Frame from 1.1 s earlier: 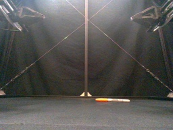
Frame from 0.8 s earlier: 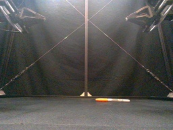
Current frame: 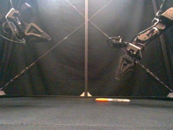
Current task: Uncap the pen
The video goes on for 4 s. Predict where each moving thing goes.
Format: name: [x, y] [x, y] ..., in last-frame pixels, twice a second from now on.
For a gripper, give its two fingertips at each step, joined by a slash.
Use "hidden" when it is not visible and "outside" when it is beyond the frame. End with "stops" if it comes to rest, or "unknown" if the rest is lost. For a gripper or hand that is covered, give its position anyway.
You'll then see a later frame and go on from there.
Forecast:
marker pen with orange cap: [113, 100] [113, 100] [113, 100] [103, 81] [94, 62] [85, 54] [76, 49] [71, 46] [71, 46]
robot's left gripper: [45, 39]/[44, 35] [45, 43]/[42, 36] [45, 43]/[41, 36] [45, 43]/[41, 36] [45, 44]/[42, 35] [49, 38]/[45, 27] [51, 41]/[47, 30] [57, 47]/[55, 36] [57, 45]/[56, 36]
robot's right gripper: [115, 71]/[116, 74] [117, 85]/[119, 87] [119, 95]/[120, 95] [119, 94]/[120, 95] [105, 60]/[105, 63] [93, 47]/[93, 49] [84, 44]/[84, 46] [84, 43]/[83, 46] [83, 46]/[83, 49]

